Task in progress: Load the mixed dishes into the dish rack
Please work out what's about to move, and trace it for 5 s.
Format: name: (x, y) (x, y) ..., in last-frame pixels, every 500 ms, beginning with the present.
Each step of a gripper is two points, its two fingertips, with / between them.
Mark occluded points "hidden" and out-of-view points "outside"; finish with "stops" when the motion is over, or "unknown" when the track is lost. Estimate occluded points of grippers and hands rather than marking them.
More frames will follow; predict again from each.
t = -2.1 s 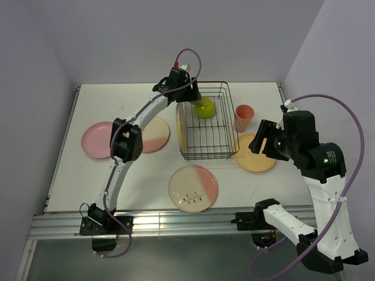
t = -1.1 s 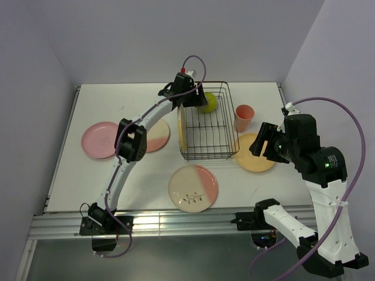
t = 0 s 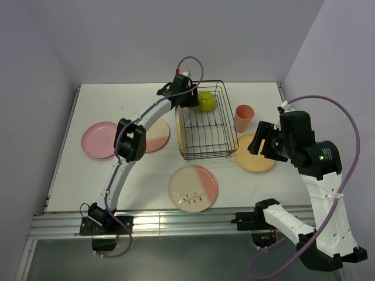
black wire dish rack: (207, 121) (207, 121) (206, 121) (205, 121) (204, 121) (204, 121) (204, 121) (199, 122) stops
cream and yellow plate: (180, 128) (180, 128) (180, 128) (179, 128) (179, 128) (179, 128) (179, 128) (174, 129) stops
small speckled beige cup: (193, 103) (193, 103) (196, 113) (197, 114) (197, 114) (197, 114) (197, 114) (196, 115) stops
robot's left gripper: (186, 105)/(198, 104) (187, 103)/(199, 102) (186, 102)/(202, 100) (184, 91)/(199, 88) (150, 56)/(164, 46) (131, 94)/(145, 83) (119, 111)/(137, 103) (123, 113)/(140, 105) (125, 112)/(142, 105) (129, 110)/(147, 104) (128, 112)/(144, 106)
robot's right gripper: (249, 148)/(267, 152) (249, 147)/(266, 151) (248, 147)/(266, 151) (248, 146)/(265, 151) (243, 143)/(259, 148) (232, 140)/(245, 145) (237, 142)/(239, 142) (229, 148)/(229, 148) (228, 128)/(241, 132) (245, 125)/(254, 130) (242, 120)/(251, 126)

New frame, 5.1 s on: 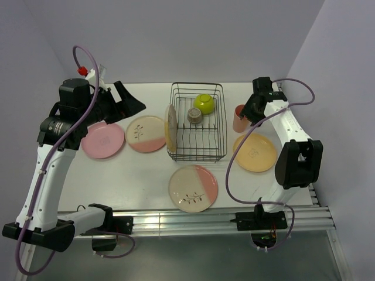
tall pink cup: (243, 118) (239, 118) (230, 103) (216, 97) (202, 103) (198, 103) (190, 105) (184, 100) (182, 99) (181, 102) (183, 97)
robot's left gripper: (128, 112)/(145, 106) (134, 112)/(149, 106) (152, 100)/(162, 97) (167, 105)/(178, 100) (176, 104)/(189, 100) (184, 110)/(195, 108) (187, 111)/(189, 111) (171, 107)/(171, 107) (175, 108)/(175, 107) (177, 113)/(177, 112) (178, 117)/(178, 110)
robot's right gripper: (243, 119)/(252, 125) (246, 121)/(247, 122) (246, 107)/(246, 107) (217, 108)/(217, 108) (213, 106)/(213, 106) (210, 103)/(210, 103) (195, 108)/(214, 106) (213, 109)/(231, 116) (196, 104)/(198, 115) (194, 96)/(192, 105) (193, 95)/(192, 104)

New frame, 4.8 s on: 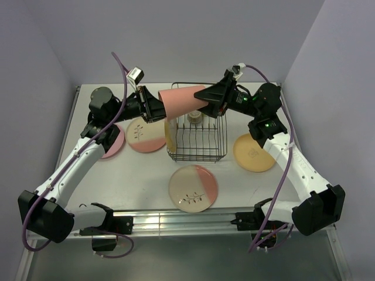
tall pink cup: (182, 101) (184, 90) (183, 100) hidden hidden hidden (184, 100) stops
robot's left gripper: (177, 112)/(177, 112) (151, 109)/(159, 100) (125, 126)/(143, 121) (123, 132)/(143, 132) (119, 134)/(139, 135) (119, 135)/(140, 136) (123, 138)/(143, 138) (130, 158)/(149, 156) (141, 180)/(159, 178) (153, 193)/(170, 190) (164, 192)/(181, 188)
robot's right gripper: (194, 95)/(192, 105) (194, 83)/(200, 88) (188, 98)/(202, 96) (177, 96)/(190, 91) (176, 92)/(188, 87) (177, 97)/(189, 94) (177, 100)/(191, 96) (178, 100)/(194, 97) (185, 90)/(204, 91) (221, 146)/(235, 149) (225, 157)/(238, 161)

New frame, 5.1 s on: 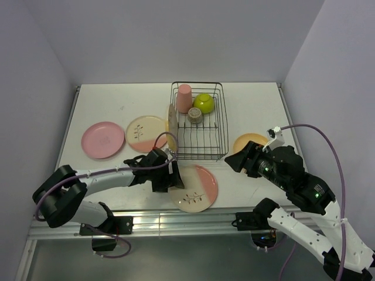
cream and pink plate with twig: (193, 188) (203, 187) (197, 189) (195, 196) (195, 200) (195, 202) (195, 203) (196, 202) hidden (219, 136) (204, 119)
robot's left gripper: (168, 191)/(183, 187) (179, 194)/(180, 194) (173, 196)/(174, 196) (171, 198)/(171, 198) (171, 200)/(171, 200) (173, 201)/(173, 201) (172, 203)/(172, 203) (170, 200)/(183, 194) (151, 169)/(165, 163) (150, 169)/(164, 161) (143, 183)/(159, 174)
robot's right gripper: (226, 158)/(239, 162) (224, 165)/(237, 169) (213, 178)/(227, 179) (189, 196)/(204, 186) (178, 216)/(190, 201) (169, 224)/(180, 208) (180, 210)/(185, 206) (187, 202)/(188, 201) (194, 187)/(196, 186) (224, 124)/(227, 124) (200, 108)/(203, 108)

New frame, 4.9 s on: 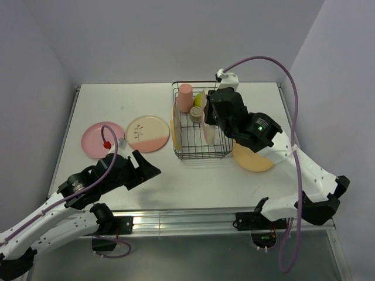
cream and pink plate with twig: (208, 118) (191, 121) (184, 122) (183, 124) stops
cream and pink plate with twig: (148, 134) (148, 134) (148, 134) (148, 134) (148, 134) (148, 134) (148, 134) (148, 134) (147, 137) (145, 151) (144, 153)
robot's left gripper: (146, 178)/(160, 170) (138, 187)/(154, 178) (133, 189)/(150, 179) (130, 182)/(149, 173) (132, 171)/(151, 165) (139, 167)/(157, 158) (139, 153)/(139, 153) (147, 141)/(147, 141) (146, 153)/(146, 153) (126, 174)/(141, 163) (120, 181)/(134, 166)
robot's right gripper: (206, 109)/(209, 109) (188, 112)/(191, 112) (183, 113)/(186, 113) (183, 115)/(186, 115) (180, 119)/(184, 119) (174, 114)/(188, 114) (208, 103)/(222, 105) (230, 145)/(241, 146) (225, 149)/(236, 149) (220, 151)/(231, 151) (222, 151)/(232, 151)

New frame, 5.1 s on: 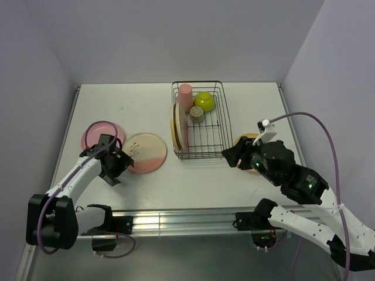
cream and pink plate with twig: (144, 153) (144, 153) (144, 153) (143, 157) (142, 162) (141, 166) (144, 166) (148, 163) (168, 143) (201, 112) (203, 109)
robot's left gripper: (120, 181)/(132, 167) (121, 174)/(130, 163) (124, 164)/(124, 164) (121, 162)/(121, 162) (119, 173)/(119, 173) (121, 176)/(121, 176) (123, 174)/(125, 173) (98, 144)/(115, 128) (98, 149)/(115, 134) (98, 153)/(118, 145) (107, 145)/(126, 143)
robot's right gripper: (222, 151)/(233, 151) (224, 152)/(235, 152) (203, 159)/(215, 154) (159, 176)/(168, 164) (137, 191)/(142, 178) (134, 191)/(138, 180) (141, 178)/(142, 176) (146, 179)/(147, 177) (193, 130)/(196, 129) (220, 94)/(222, 95) (207, 104)/(210, 104)

